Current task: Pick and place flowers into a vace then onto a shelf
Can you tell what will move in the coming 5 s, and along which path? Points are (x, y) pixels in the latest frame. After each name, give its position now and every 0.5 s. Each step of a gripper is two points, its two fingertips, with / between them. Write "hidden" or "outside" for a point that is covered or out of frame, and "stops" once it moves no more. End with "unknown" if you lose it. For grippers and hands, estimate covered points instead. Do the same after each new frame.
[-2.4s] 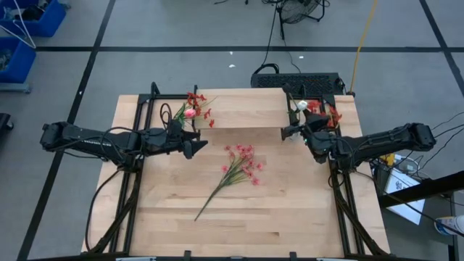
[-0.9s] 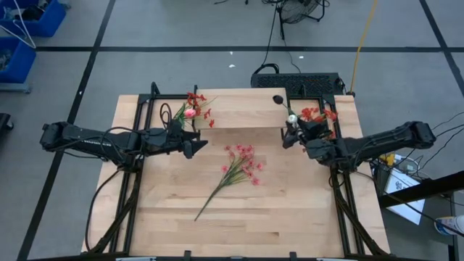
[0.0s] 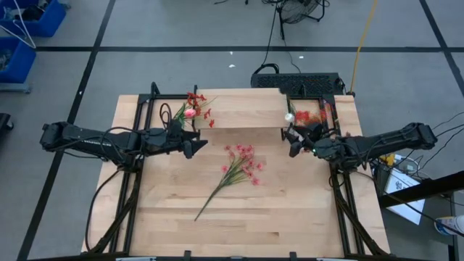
orange-red flower bunch: (309, 125) (311, 124) (312, 122) (313, 121) (313, 120) (311, 121) (312, 117) (311, 114) (309, 109) (309, 104) (312, 102)
white tulip: (292, 121) (294, 120) (295, 119) (296, 116) (295, 114) (291, 114) (291, 108) stops
robot's left gripper: (201, 133)/(208, 141) (201, 133)/(208, 140) (202, 134)/(208, 142) (204, 137)/(211, 144) (208, 137)/(215, 143) (208, 138)/(215, 144) stops
robot's right gripper: (285, 131)/(292, 126) (283, 133)/(288, 130) (289, 124)/(294, 122) (292, 115)/(298, 113) (290, 112)/(295, 111) (291, 111)/(294, 112) (295, 103)/(298, 102) (292, 102)/(295, 101) (290, 99)/(294, 99) stops

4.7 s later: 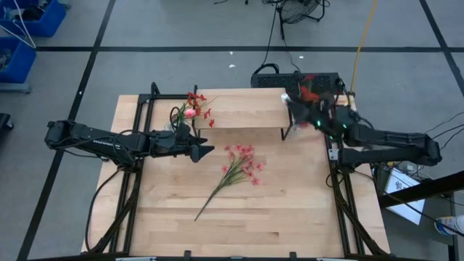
orange-red flower bunch: (309, 102) (315, 103) (318, 107) (319, 110) stops
robot's left gripper: (208, 140)/(215, 147) (208, 141)/(214, 148) (207, 141)/(214, 148) (207, 141)/(214, 149) (208, 158)/(212, 165) (199, 183)/(204, 189) (193, 189)/(201, 192) (208, 185)/(218, 192) (218, 183)/(229, 195) (216, 180)/(226, 193) (219, 180)/(220, 181)
robot's right gripper: (287, 102)/(291, 99) (287, 101)/(289, 100) (300, 94)/(300, 91) (302, 100)/(299, 96) (268, 158)/(269, 154) (265, 168)/(269, 164) (276, 186)/(279, 183) (278, 181)/(280, 180) stops

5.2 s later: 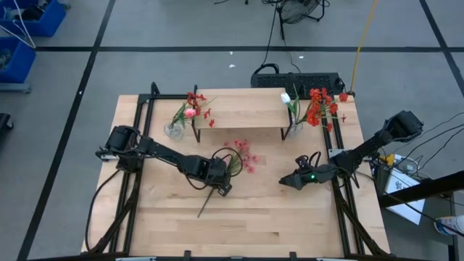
pink flower bunch: (232, 167) (226, 140) (201, 108) (162, 82) (145, 76) (144, 79) (142, 80) (153, 83) (170, 91) (179, 98) (181, 106)
pink tulip: (183, 117) (183, 117) (183, 117) (183, 117) (183, 117) (183, 117) (181, 118) (183, 118) (188, 107) (188, 102) (188, 110)
small red flower sprig: (196, 111) (196, 111) (196, 111) (196, 111) (196, 111) (196, 111) (196, 111) (196, 111) (195, 107) (192, 102) (191, 108)
robot's left gripper: (220, 181)/(220, 181) (221, 165)/(221, 165) (195, 132)/(195, 132) (159, 100)/(160, 100) (152, 101)/(152, 101) (151, 101)/(151, 101) (150, 101)/(150, 100) (159, 103)/(160, 103) (174, 111)/(174, 111) (180, 117)/(180, 117) (183, 124)/(184, 124)
robot's right gripper: (279, 182)/(281, 180) (280, 182)/(282, 180) (280, 182)/(283, 179) (279, 177)/(282, 174) (277, 168)/(280, 167) stops

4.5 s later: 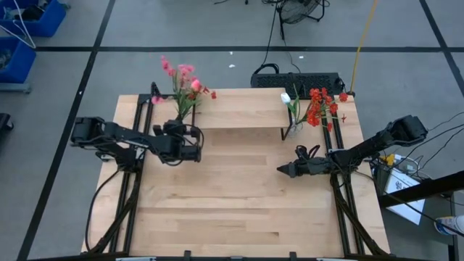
pink flower bunch: (179, 98) (181, 106) (184, 114) (187, 121) (189, 124) (191, 126) (191, 131) (191, 137) (191, 141) (190, 141) (187, 141)
pink tulip: (188, 102) (188, 110) (189, 117) (193, 125) (195, 129) (196, 132) (197, 137) (198, 142) (199, 145) stops
small red flower sprig: (192, 102) (191, 108) (190, 115) (192, 121) (192, 123) (193, 125) (192, 127) (192, 130) (193, 133) stops
wide clear glass vase: hidden hidden hidden (194, 164) (195, 167) (196, 170) (195, 176) (194, 182) (195, 186) (200, 186) (209, 187)
robot's left gripper: (180, 117)/(180, 117) (183, 124)/(184, 124) (188, 132)/(188, 132) (196, 136)/(196, 136) (200, 138)/(200, 138) (198, 144)/(199, 144) (195, 150)/(196, 150) (196, 156)/(196, 156) (198, 162)/(198, 162) stops
robot's right gripper: (277, 168)/(281, 167) (277, 168)/(281, 167) (274, 163)/(276, 162) (264, 160)/(267, 155) (244, 169)/(247, 163) (217, 182)/(221, 176) (214, 190)/(219, 184) (212, 184)/(216, 181) (209, 177)/(213, 174) stops

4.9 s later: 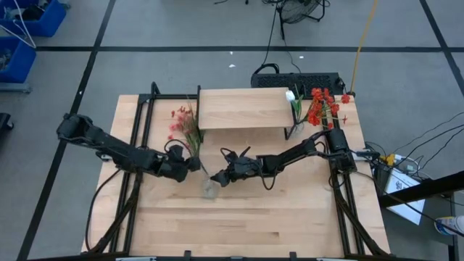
orange-red flower bunch: (320, 110) (320, 110) (320, 110) (322, 110) (324, 109) (327, 109) (329, 109) stops
white tulip: (295, 106) (295, 106) (295, 106) (297, 105) (299, 104) (302, 104) stops
small red flower sprig: (190, 135) (189, 135) (189, 135) (188, 135) (188, 135) (189, 135) (191, 135) (195, 136) (197, 139) (199, 141) (201, 143)
robot's left gripper: (195, 165)/(201, 164) (176, 147)/(183, 144) (184, 154)/(192, 152) (190, 148)/(199, 147) (193, 148)/(204, 149) (195, 156)/(201, 157) (200, 159)/(201, 159) (206, 158)/(206, 159) (211, 157)/(212, 157) (211, 171)/(212, 171) (210, 177)/(213, 178)
robot's right gripper: (211, 177)/(215, 175) (209, 160)/(214, 159) (214, 159)/(218, 158) (227, 171)/(230, 168) (227, 172)/(230, 169) (227, 173)/(230, 169) (227, 174)/(230, 171) (228, 183)/(231, 179) (233, 191)/(236, 187) (232, 189)/(234, 185) (229, 191)/(231, 186)

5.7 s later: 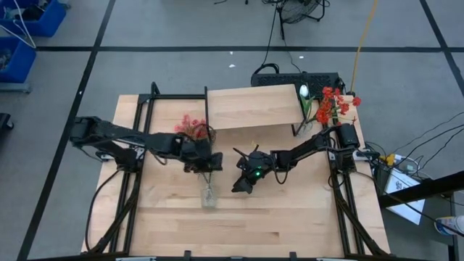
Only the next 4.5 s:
pink flower bunch: (195, 144) (196, 144) (198, 142) (197, 141) (198, 141) (198, 141) (200, 139) (202, 140) (201, 138) (200, 133)
pink tulip: (206, 152) (206, 152) (208, 152) (207, 152) (207, 152) (208, 152) (215, 154) (218, 157) stops
small red flower sprig: (202, 145) (202, 145) (204, 146) (202, 145) (202, 145) (203, 145) (211, 150) (216, 153) (221, 155) (221, 154)
robot's left gripper: (213, 171)/(222, 169) (196, 160)/(207, 157) (203, 166)/(213, 162) (203, 165)/(214, 161) (189, 160)/(201, 157) (195, 165)/(207, 163) (211, 162)/(221, 157) (215, 165)/(226, 161) (219, 170)/(226, 168) (217, 166)/(223, 165)
robot's right gripper: (231, 191)/(233, 187) (227, 170)/(229, 168) (226, 161)/(230, 159) (227, 161)/(230, 160) (225, 161)/(228, 160) (223, 165)/(226, 164) (222, 165)/(225, 163) (220, 170)/(222, 168) (221, 175)/(221, 174) (221, 171)/(221, 171)

